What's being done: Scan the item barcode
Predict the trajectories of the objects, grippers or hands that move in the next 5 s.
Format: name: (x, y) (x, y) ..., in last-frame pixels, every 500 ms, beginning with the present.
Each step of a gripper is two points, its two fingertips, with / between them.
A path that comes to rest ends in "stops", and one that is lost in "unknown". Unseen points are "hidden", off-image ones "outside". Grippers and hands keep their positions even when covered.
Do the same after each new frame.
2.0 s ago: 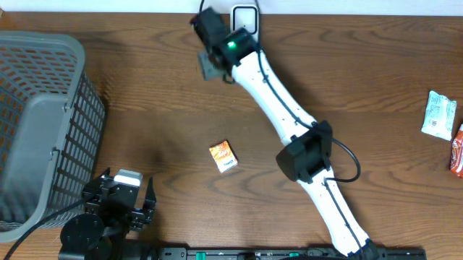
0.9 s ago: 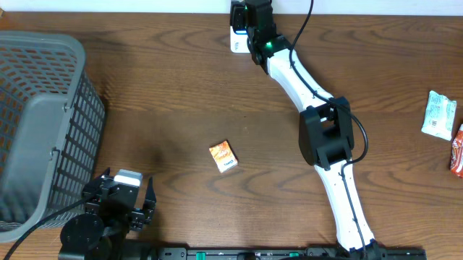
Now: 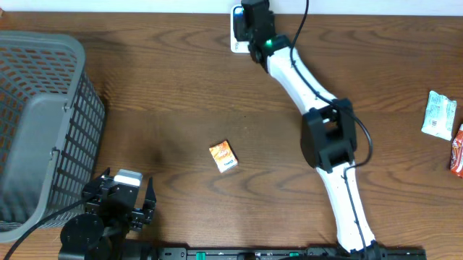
white jar with green lid: hidden hidden (411, 93) (409, 102) hidden hidden hidden (408, 107) stops
robot's right gripper: (241, 14)/(262, 13) (343, 44)/(369, 47) (398, 95)/(419, 106) (408, 113)/(437, 133) (351, 61)/(376, 84) (231, 115)/(256, 141) (217, 148)/(236, 175) (216, 154)/(230, 172) (212, 106)/(231, 114) (216, 31)/(241, 32) outside

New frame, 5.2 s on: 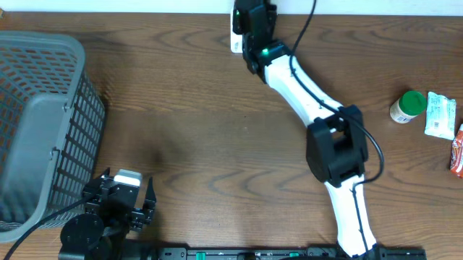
small orange box: hidden (245, 4) hidden hidden (405, 144) (408, 147) (412, 151) (416, 156) stops
robot's right gripper: outside (236, 2)/(256, 3) (242, 19)/(261, 19) (299, 46)/(318, 48) (384, 100)/(399, 110) (409, 136)/(427, 158) (402, 109)/(422, 140) (411, 91)/(440, 122) (422, 111)/(459, 140) (435, 226)/outside (423, 196)/outside

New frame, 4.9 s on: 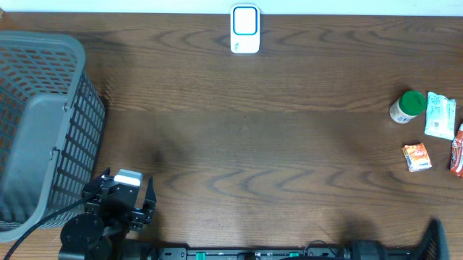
robot's left gripper: (110, 169)/(149, 178) (110, 169)/(149, 178) (110, 169)/(149, 178) (110, 169)/(149, 178) (110, 169)/(149, 178) (121, 148)/(159, 159) (129, 139)/(165, 147) (123, 147)/(156, 146) stops
robot's right gripper: (439, 217)/outside (370, 150)/(425, 142) (341, 141)/(382, 138) (334, 147)/(372, 146) stops

